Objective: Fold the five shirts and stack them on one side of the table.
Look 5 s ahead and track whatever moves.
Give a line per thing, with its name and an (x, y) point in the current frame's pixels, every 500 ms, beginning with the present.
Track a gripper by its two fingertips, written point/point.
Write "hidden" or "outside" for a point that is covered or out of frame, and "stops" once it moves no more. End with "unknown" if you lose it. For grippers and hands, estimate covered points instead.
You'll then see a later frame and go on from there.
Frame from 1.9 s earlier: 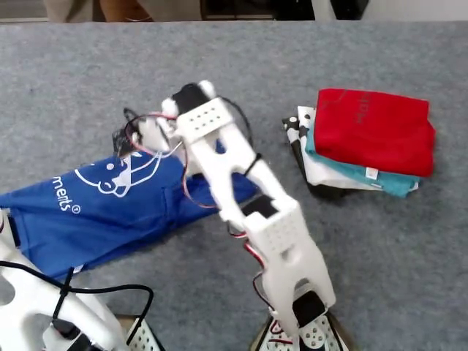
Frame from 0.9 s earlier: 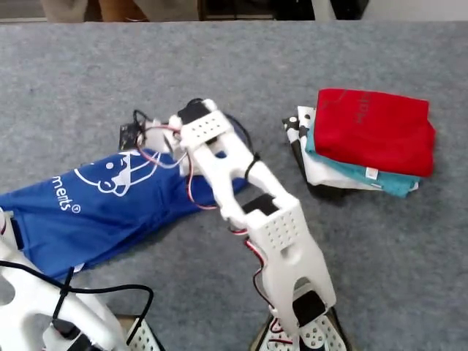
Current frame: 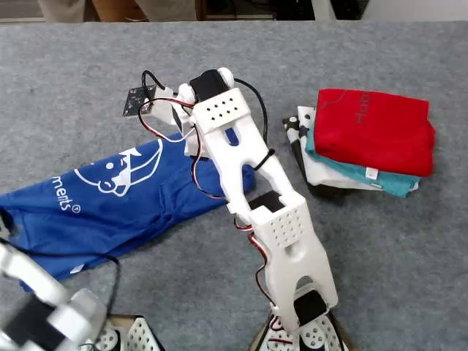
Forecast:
blue printed shirt: (116, 203) (116, 203) (116, 203) (116, 203) (115, 203) (96, 205) (99, 201) (135, 190) (145, 188) stops
left gripper: outside (9, 241)/(0, 249) (15, 234)/(1, 245) (16, 234)/(4, 242) (18, 231)/(12, 235) outside outside (139, 162)/(132, 164) (167, 162)/(160, 163) (202, 162)/(195, 162) (111, 128)/(94, 130)
right gripper: (205, 156)/(211, 151) (205, 156)/(211, 151) (205, 156)/(211, 151) (205, 156)/(211, 151) (203, 150)/(210, 144) (202, 143)/(210, 137) (220, 125)/(229, 119) (267, 91)/(277, 86) (295, 83)/(306, 79) (319, 82)/(330, 78) (230, 102)/(239, 95)

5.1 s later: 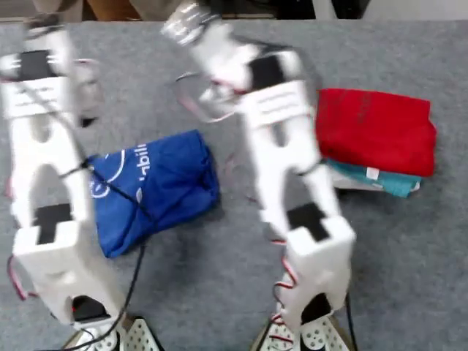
left gripper: (91, 121)/(72, 123) (9, 193)/(0, 199) (13, 233)/(1, 240) stops
right gripper: (211, 106)/(219, 99) (147, 158)/(152, 151) (133, 162)/(139, 154) (154, 181)/(159, 173) (178, 179)/(184, 173) (215, 219)/(222, 212) (175, 171)/(181, 164) (186, 168)/(192, 161) (201, 179)/(207, 172) (190, 174)/(196, 167) (201, 185)/(207, 178)

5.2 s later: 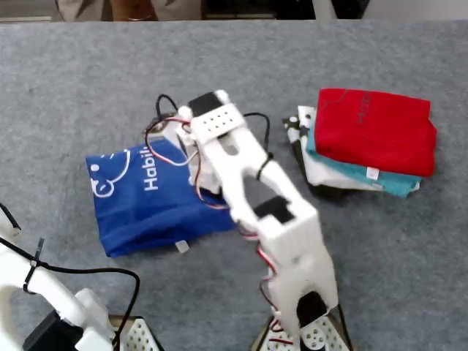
left gripper: (13, 233)/(1, 240) (15, 233)/(3, 240) (26, 228)/(14, 234) (39, 222)/(27, 228) (73, 203)/(61, 207) (106, 178)/(95, 180) (97, 173)/(88, 175) (67, 166)/(57, 170) (30, 168)/(21, 174) (4, 207)/(0, 211) (6, 216)/(0, 221)
right gripper: (216, 197)/(222, 191) (208, 193)/(215, 187) (203, 181)/(210, 175) (199, 167)/(206, 160) (194, 152)/(201, 146) (189, 138)/(197, 131) (188, 116)/(196, 108) (202, 145)/(212, 137) (208, 183)/(224, 174) (178, 190)/(213, 182) (179, 199)/(214, 191)

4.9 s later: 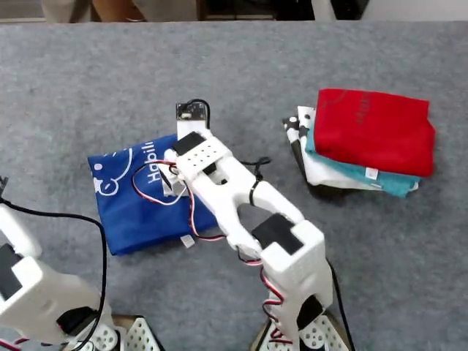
blue printed shirt: (161, 191) (159, 190) (203, 159) (276, 108) (358, 110) (371, 114) (374, 132) stops
left gripper: (6, 216)/(0, 221) (6, 216)/(0, 221) (6, 216)/(0, 221) (6, 216)/(0, 221) (6, 216)/(0, 221) (6, 216)/(0, 221) (29, 167)/(18, 173) (80, 191)/(69, 195) (122, 239)/(112, 241) (124, 258)/(115, 259) (129, 267)/(119, 269)
right gripper: (178, 199)/(216, 190) (184, 198)/(202, 193) (219, 162)/(229, 160) (273, 103)/(282, 103) (384, 106)/(393, 109) (404, 117)/(413, 121) (391, 129)/(417, 135) (378, 167)/(402, 171) (333, 229)/(352, 229) (311, 269)/(324, 266) (305, 266)/(317, 263)

